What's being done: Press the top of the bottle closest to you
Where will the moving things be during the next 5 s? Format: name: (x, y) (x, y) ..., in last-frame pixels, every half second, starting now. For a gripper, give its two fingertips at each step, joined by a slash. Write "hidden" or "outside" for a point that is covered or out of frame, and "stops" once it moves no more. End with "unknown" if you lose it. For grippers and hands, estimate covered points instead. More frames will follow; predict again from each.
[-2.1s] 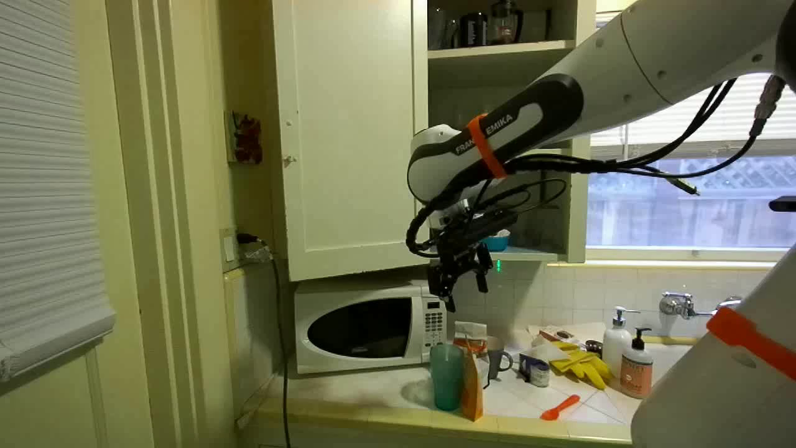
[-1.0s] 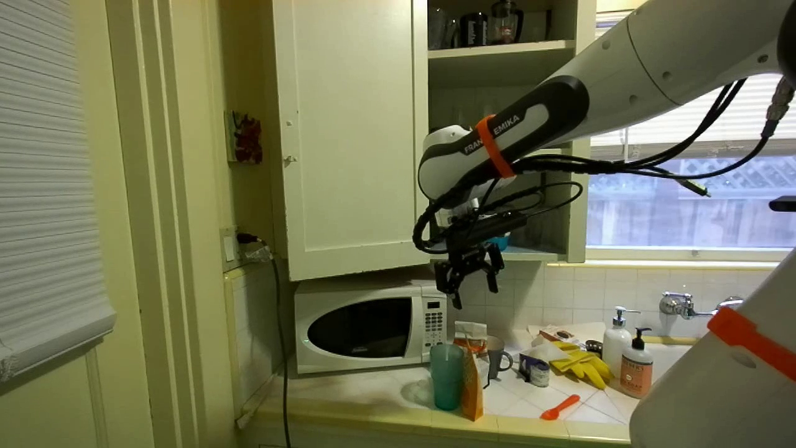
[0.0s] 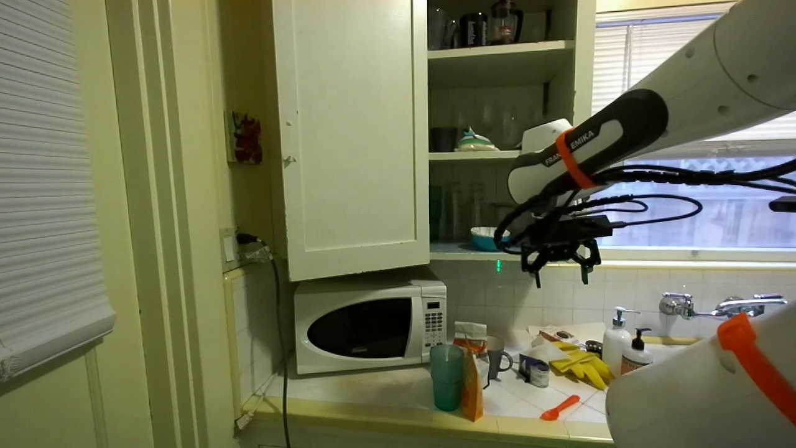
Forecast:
gripper: (584, 282)/(541, 286) (588, 282)/(545, 286) (628, 285)/(583, 280) (647, 297)/(604, 285) (663, 306)/(624, 291) (671, 315)/(634, 297) (672, 317)/(635, 300) (673, 322)/(639, 307) (661, 325)/(649, 319) (653, 326)/(652, 326) (650, 326)/(650, 325)

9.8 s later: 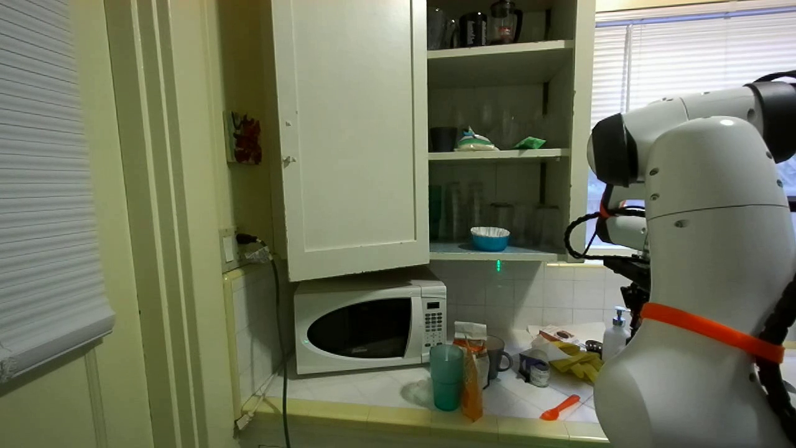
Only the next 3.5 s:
gripper: (637, 329)/(636, 328) (636, 329)/(636, 328) (638, 330)/(630, 324) (647, 331)/(622, 315) (650, 324)/(621, 306) (664, 318)/(627, 303) (671, 310)/(626, 298) (663, 307)/(619, 299)

